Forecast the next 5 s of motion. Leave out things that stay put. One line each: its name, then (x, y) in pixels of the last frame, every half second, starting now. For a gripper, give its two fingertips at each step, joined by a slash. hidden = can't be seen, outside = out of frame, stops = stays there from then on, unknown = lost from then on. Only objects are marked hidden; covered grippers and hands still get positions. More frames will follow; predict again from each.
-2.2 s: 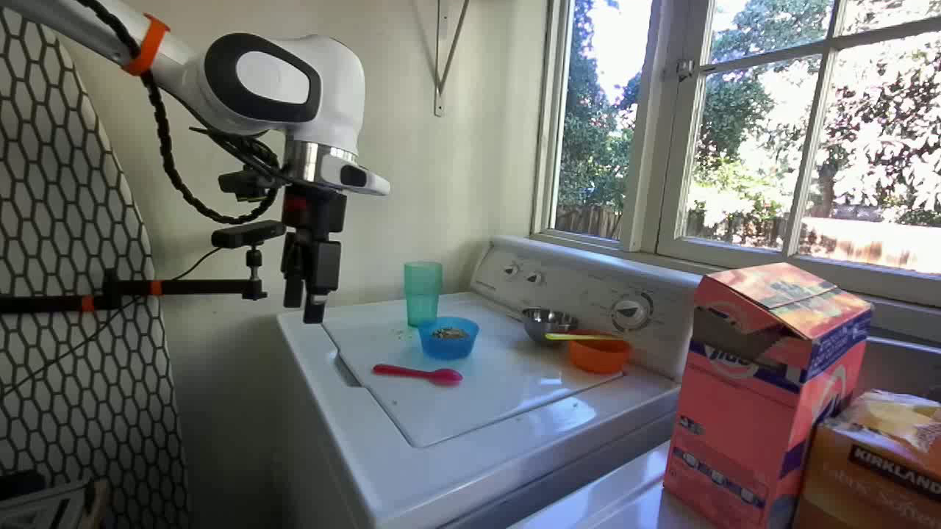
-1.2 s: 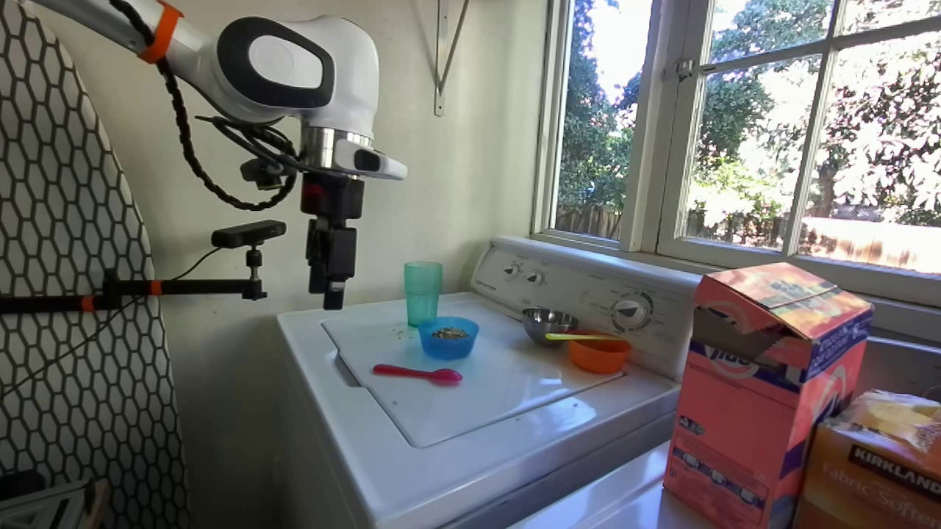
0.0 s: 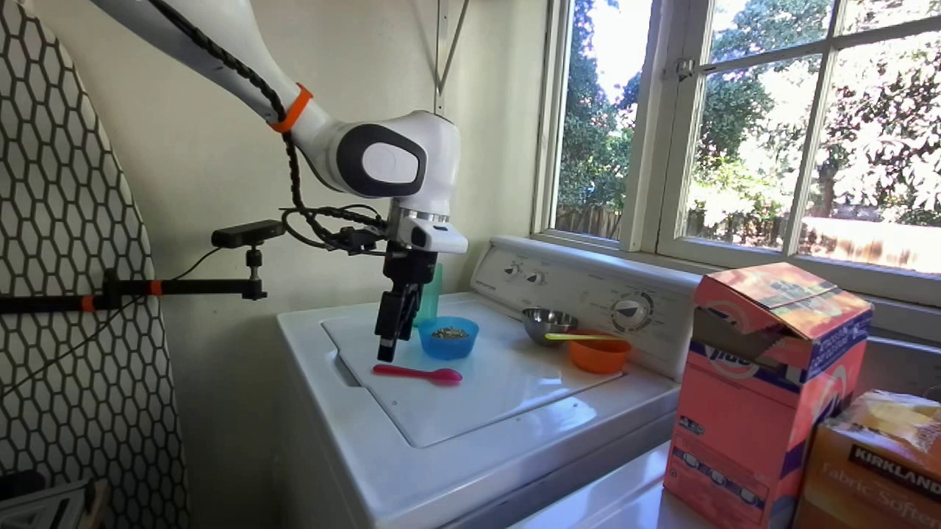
gripper: (387, 361)/(402, 341) (399, 354)/(415, 335) (399, 359)/(416, 341) (403, 371)/(414, 354) (401, 372)/(411, 356) (402, 370)/(412, 354) (418, 373)/(428, 357) (419, 383)/(427, 366) (418, 390)/(425, 365) (416, 385)/(420, 372) (416, 380)/(418, 376)

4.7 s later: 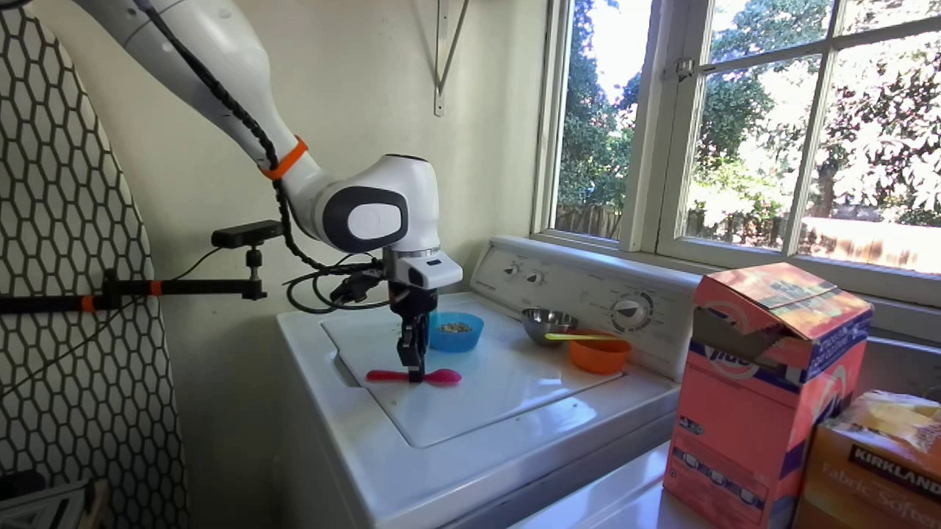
pink plastic spoon: (416, 376) (412, 368) (397, 348) (358, 332) (338, 317) (340, 307) (347, 257) (360, 205) (366, 185) (369, 181) (363, 192)
gripper: (417, 381)/(418, 376) (414, 375)/(416, 370) (403, 354)/(405, 349) (358, 337)/(361, 332) (341, 322)/(343, 317) (342, 319)/(343, 314) (350, 263)/(352, 258) (355, 209)/(357, 204) (378, 193)/(380, 189) (371, 189)/(372, 184) (362, 200)/(364, 196)

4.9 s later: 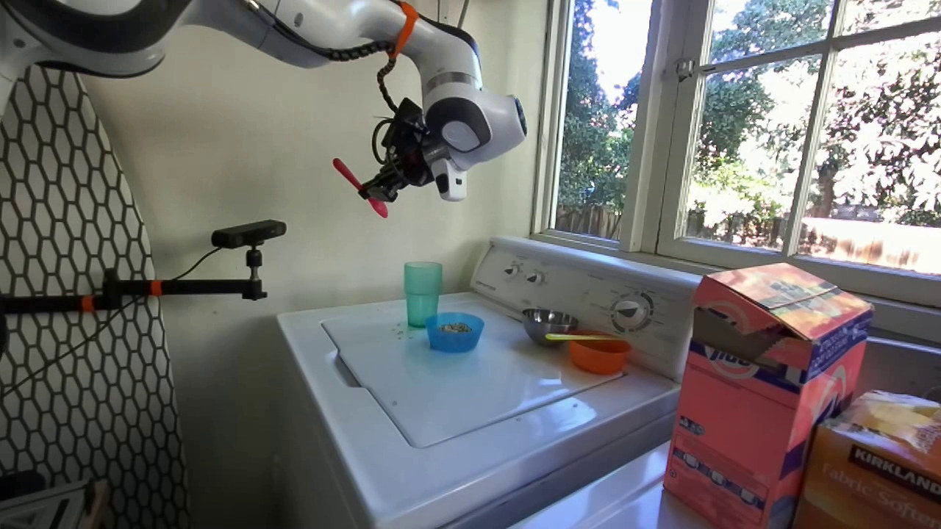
pink plastic spoon: (362, 190) (374, 205) (394, 210) (408, 218) (417, 226) (426, 235) (425, 262) (424, 291) stops
gripper: (362, 197)/(364, 193) (373, 213)/(376, 210) (391, 218)/(394, 215) (404, 225)/(409, 223) (421, 236)/(426, 234) (422, 239)/(427, 239) (413, 243)/(422, 244) (411, 240)/(432, 241) (388, 219)/(409, 214) (372, 216)/(386, 208) (382, 223)/(390, 214)

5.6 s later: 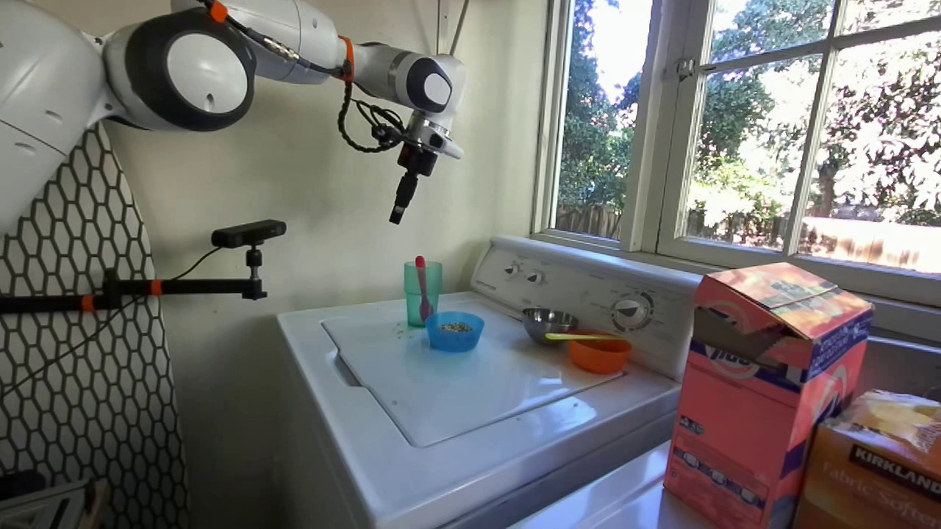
gripper: (396, 224)/(397, 219) (397, 235)/(393, 237) (414, 230)/(404, 236) (431, 229)/(417, 229) (433, 239)/(418, 239) (429, 253)/(411, 252) (424, 260)/(409, 259) (425, 262)/(412, 261) stops

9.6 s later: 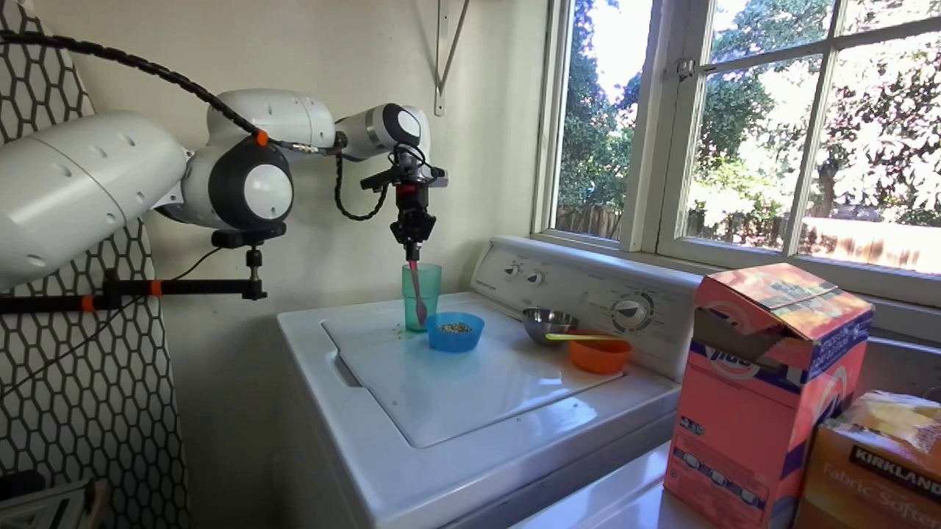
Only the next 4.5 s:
pink plastic spoon: (418, 292) (422, 272) (434, 251) (448, 231) (464, 236) (482, 243) (494, 247) (503, 247) (509, 253) (518, 263)
gripper: (416, 260)/(413, 260) (421, 239)/(418, 240) (424, 203)/(420, 203) (450, 197)/(447, 195) (461, 202)/(457, 200) (493, 210)/(489, 209) (498, 232)/(494, 229) (517, 233)/(513, 230) (520, 230)/(517, 227) (531, 249)/(528, 246)

